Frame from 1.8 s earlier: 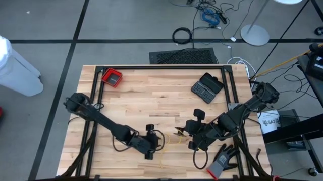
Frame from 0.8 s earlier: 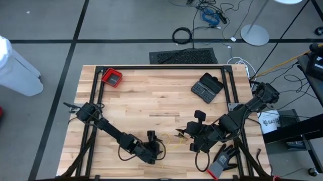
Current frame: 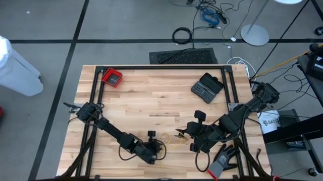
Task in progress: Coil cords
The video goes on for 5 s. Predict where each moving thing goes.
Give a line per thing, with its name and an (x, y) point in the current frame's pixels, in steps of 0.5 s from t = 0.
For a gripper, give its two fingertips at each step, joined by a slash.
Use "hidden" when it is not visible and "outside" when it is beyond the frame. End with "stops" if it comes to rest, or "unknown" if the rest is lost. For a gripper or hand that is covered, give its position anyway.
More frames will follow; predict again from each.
black spool: (181, 133) (181, 133) (181, 134) (181, 135) (181, 136) (179, 136) (178, 137) (174, 136) (170, 138) (164, 133) (159, 129)
yellow cord: (167, 144) (168, 144) (167, 141) (164, 135) (162, 133) (163, 134) (162, 132) (162, 132) (159, 132) (156, 130) (154, 126)
robot's left gripper: (162, 144)/(162, 148) (162, 145)/(162, 145) (161, 142)/(161, 142) (153, 131)/(153, 131) (153, 128)/(153, 128) (150, 124)/(150, 124) (148, 118)/(148, 118) (149, 122)/(149, 122) (150, 122)/(150, 122) (149, 124)/(149, 124) (147, 117)/(147, 117)
robot's right gripper: (185, 131)/(185, 131) (185, 131)/(185, 131) (185, 131)/(185, 131) (185, 133)/(185, 133) (185, 133)/(185, 133) (182, 133)/(182, 133) (182, 135)/(182, 135) (178, 132)/(178, 132) (174, 136)/(174, 136) (168, 129)/(168, 129) (161, 127)/(161, 127)

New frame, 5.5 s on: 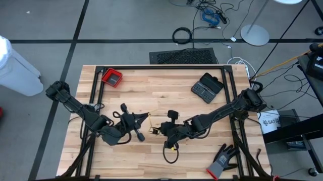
black spool: (155, 131) (155, 124) (155, 120) (154, 121) (154, 124) (155, 127) (156, 133) (159, 136) (162, 137) (164, 138) (165, 137)
yellow cord: (151, 124) (153, 117) (153, 115) (154, 118) (152, 123) (148, 126) (147, 131) (149, 135) stops
robot's left gripper: (149, 113)/(149, 113) (152, 109)/(152, 109) (153, 109)/(153, 109) (156, 114)/(156, 114) (157, 117)/(157, 117) (147, 119)/(147, 119) (145, 125)/(146, 125) (147, 127)/(151, 136) (145, 125)/(148, 135) (136, 123)/(139, 133) (132, 126)/(133, 135)
robot's right gripper: (159, 128)/(159, 128) (159, 122)/(159, 122) (160, 116)/(160, 116) (157, 117)/(157, 117) (155, 118)/(155, 118) (157, 121)/(157, 121) (159, 131)/(159, 131) (163, 133)/(163, 133) (167, 135)/(167, 135) stops

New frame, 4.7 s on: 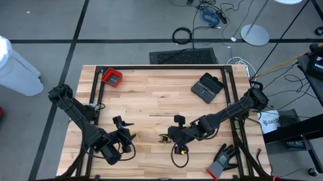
robot's left gripper: (134, 123)/(137, 133) (131, 127)/(133, 137) (142, 131)/(144, 142) (152, 139)/(152, 150) (158, 138)/(158, 150) (158, 139)/(159, 148) (160, 140)/(160, 149) (163, 140)/(163, 149) stops

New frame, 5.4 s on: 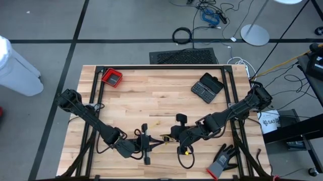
black spool: (166, 139) (162, 144) (158, 148) (147, 163) (142, 164) (141, 162) (141, 160) (141, 161) (141, 167) (141, 172) (143, 174)
yellow cord: (150, 138) (147, 138) (145, 139) (141, 142) (140, 144) (140, 145) (140, 145) (140, 145) (140, 147) (142, 148) (143, 148)
robot's left gripper: (163, 142)/(163, 143) (163, 142)/(163, 142) (157, 146)/(157, 146) (142, 165)/(142, 165) (137, 165)/(137, 165) (137, 163)/(137, 163) (137, 162)/(137, 163) (138, 161)/(138, 162) (136, 171)/(136, 171) (136, 174)/(136, 174) (139, 174)/(139, 174)
robot's right gripper: (169, 135)/(169, 135) (170, 139)/(170, 136) (173, 144)/(173, 138) (167, 153)/(166, 145) (153, 165)/(149, 155) (153, 165)/(149, 156) (152, 162)/(150, 157) (151, 160)/(151, 159) (152, 156)/(152, 156) (153, 152)/(153, 152) (152, 151)/(152, 151)

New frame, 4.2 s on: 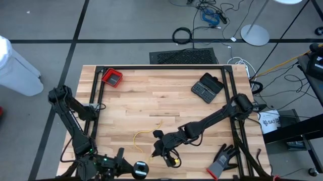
black spool: (140, 170) (142, 172) (144, 174) (148, 177) (149, 178) (154, 177) (159, 170) (160, 167) (161, 164) (158, 161) (156, 156)
yellow cord: (141, 148) (142, 148) (143, 148) (143, 149) (143, 149) (143, 149) (143, 148) (145, 149) (149, 148) (154, 148) (154, 147)
robot's left gripper: (135, 172)/(135, 172) (138, 174)/(137, 174) (138, 176)/(138, 176) (142, 179)/(142, 179) (143, 180)/(143, 180) (148, 178)/(148, 178) (154, 171)/(154, 171) (155, 168)/(155, 168) (156, 165)/(156, 165) (154, 162)/(154, 162) (150, 154)/(150, 154)
robot's right gripper: (152, 156)/(152, 155) (152, 151)/(152, 151) (152, 151)/(152, 151) (152, 151)/(152, 151) (151, 152)/(151, 152) (150, 155)/(150, 155) (149, 155)/(149, 155) (152, 157)/(152, 157) (160, 158)/(160, 158) (165, 161)/(165, 161) (165, 161)/(165, 161)

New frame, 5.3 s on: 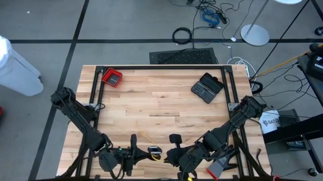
black spool: (154, 153) (151, 163) (148, 168) (145, 168) (140, 167) stops
yellow cord: (153, 146) (154, 148) (154, 149) (153, 151) (149, 153) stops
robot's left gripper: (150, 156)/(150, 156) (146, 165)/(146, 165) (143, 171)/(143, 171) (141, 167)/(141, 167) (136, 170)/(136, 171) stops
robot's right gripper: (165, 161)/(165, 161) (164, 161)/(164, 161) (165, 162)/(164, 159) (168, 164)/(167, 159) (159, 159)/(158, 152) (158, 163)/(156, 153) (157, 162)/(155, 155) (157, 160)/(156, 155) (156, 159)/(155, 155) (154, 159)/(153, 157) (156, 162)/(155, 159)

